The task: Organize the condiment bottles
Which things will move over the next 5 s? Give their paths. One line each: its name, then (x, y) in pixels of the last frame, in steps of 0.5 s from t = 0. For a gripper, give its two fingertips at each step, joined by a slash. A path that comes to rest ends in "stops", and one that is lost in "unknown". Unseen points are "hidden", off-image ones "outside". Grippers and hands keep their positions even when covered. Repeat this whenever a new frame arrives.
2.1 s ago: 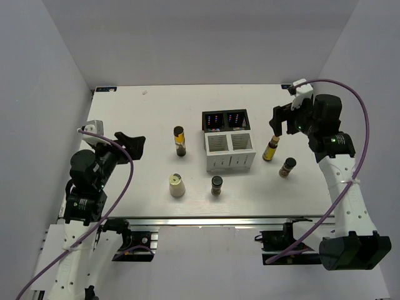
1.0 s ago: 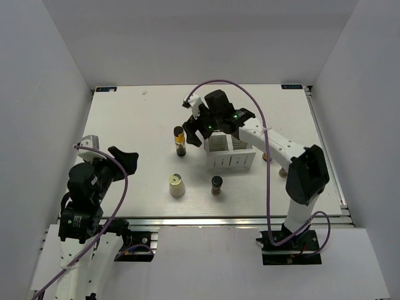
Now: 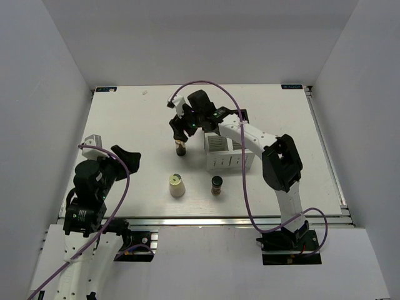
black-capped bottle with orange band: (180, 141) (180, 139) (184, 113) (223, 98) (221, 114) (216, 120) stops
robot's left gripper: (124, 158)/(139, 153) (126, 159)/(141, 154) (135, 159)/(149, 155) (141, 159)/(154, 155) (141, 158)/(154, 156) (142, 160)/(155, 157) (144, 162)/(156, 158) (150, 161)/(158, 159) (163, 159)/(180, 158) (159, 163)/(177, 160) (160, 163)/(177, 160)
robot's right gripper: (175, 137)/(182, 126) (174, 135)/(179, 127) (181, 104)/(186, 97) (220, 90)/(227, 84) (219, 106)/(226, 100) (211, 114)/(219, 106) (208, 109)/(218, 99) (254, 87)/(257, 84) (273, 134)/(289, 128) (272, 140)/(283, 135) (273, 139)/(279, 137)

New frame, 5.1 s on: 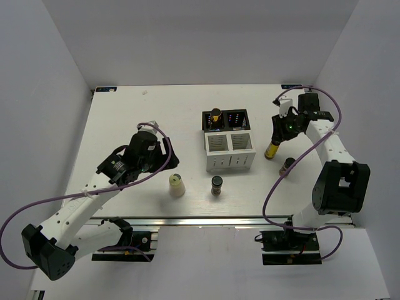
yellow-label sauce bottle: (273, 146) (268, 93) (238, 109) (237, 118) (236, 122) stops
cream-colored shaker bottle: (177, 186) (177, 186) (177, 186) (177, 186) (177, 186) (177, 186) (186, 168) (201, 151) (216, 142) (217, 145) (217, 147)
robot's left gripper: (160, 163)/(178, 160) (161, 164)/(178, 161) (160, 165)/(178, 163) (162, 167)/(179, 165) (166, 175)/(184, 174) (166, 181)/(183, 180) (170, 175)/(182, 174) (198, 130)/(210, 130) (209, 133)/(221, 135) (211, 135)/(223, 137) (209, 138)/(225, 141)
robot's right gripper: (274, 138)/(279, 136) (269, 84)/(275, 80) (236, 99)/(241, 95) (235, 112)/(239, 109) (231, 119)/(241, 110) (248, 103)/(262, 94) (253, 116)/(263, 110) (261, 122)/(261, 122) (263, 126)/(263, 126) (263, 128)/(263, 127) (258, 133)/(268, 127)

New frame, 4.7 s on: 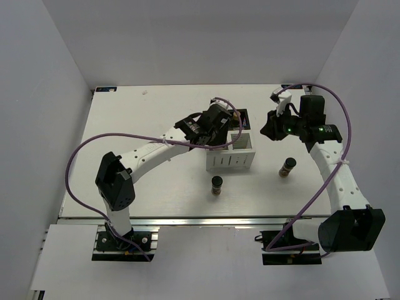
black-capped brown spice jar: (288, 167) (288, 167) (288, 167) (288, 167) (288, 167) (284, 149) (255, 134) (243, 133) (241, 138) (239, 141) (238, 143)
robot's left gripper: (211, 138)/(222, 141) (210, 133)/(229, 137) (196, 134)/(209, 136) (184, 166)/(200, 167) (186, 165)/(202, 166) (188, 165)/(204, 167) (191, 167)/(206, 169) stops
robot's right gripper: (261, 130)/(265, 128) (258, 134)/(268, 127) (275, 146)/(288, 141) (282, 162)/(298, 157) (286, 164)/(295, 162) (283, 148)/(292, 145) (255, 126)/(262, 120) (245, 128)/(252, 123) (239, 136)/(244, 130) (234, 140)/(239, 133) (233, 139)/(239, 130)

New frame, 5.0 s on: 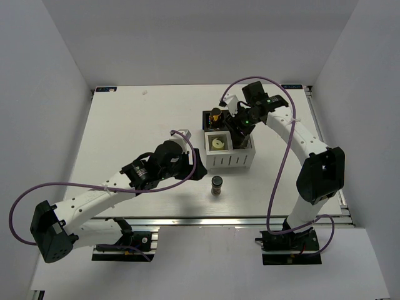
black-capped pepper jar: (216, 186) (216, 186) (216, 186) (216, 186) (216, 186) (217, 186) (218, 177) (233, 151) (246, 141) stops
robot's left gripper: (190, 169)/(206, 171) (189, 171)/(205, 173) (188, 171)/(204, 173) (186, 173)/(202, 174) (183, 175)/(199, 176) (178, 179)/(194, 179) stops
robot's right gripper: (233, 139)/(239, 130) (230, 137)/(234, 129) (235, 187)/(230, 168) (222, 190)/(220, 171) (215, 190)/(215, 174) (215, 188)/(215, 178) (218, 184)/(218, 174) (231, 152)/(235, 142) (246, 136)/(252, 128) stops

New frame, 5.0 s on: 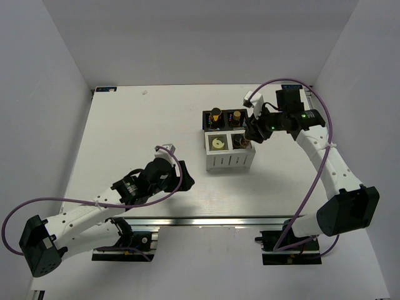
robot's right gripper: (246, 137)/(251, 129) (246, 140)/(250, 131) (248, 137)/(253, 129) (248, 134)/(252, 125) (248, 133)/(251, 124) (246, 138)/(246, 128) (248, 141)/(248, 131) (250, 144)/(250, 134) (247, 141)/(249, 132) stops

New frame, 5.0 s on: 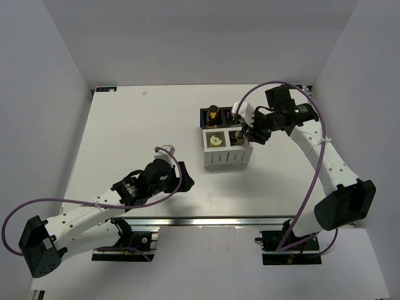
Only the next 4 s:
black-capped pepper jar: (244, 134) (246, 131) (248, 135) (246, 138) (244, 139) (243, 140) (241, 144) stops
robot's left gripper: (177, 182)/(193, 182) (177, 181)/(193, 181) (177, 183)/(193, 183) (177, 182)/(193, 182) (177, 182)/(192, 182) (176, 182)/(192, 182) (176, 182)/(192, 182) (176, 181)/(192, 181) (181, 165)/(199, 166)
robot's right gripper: (249, 139)/(252, 129) (252, 135)/(254, 124) (254, 141)/(254, 131) (251, 143)/(250, 133) (254, 143)/(251, 133) (252, 143)/(249, 133) (251, 146)/(246, 128) (238, 125)/(249, 110) (244, 114)/(263, 107)

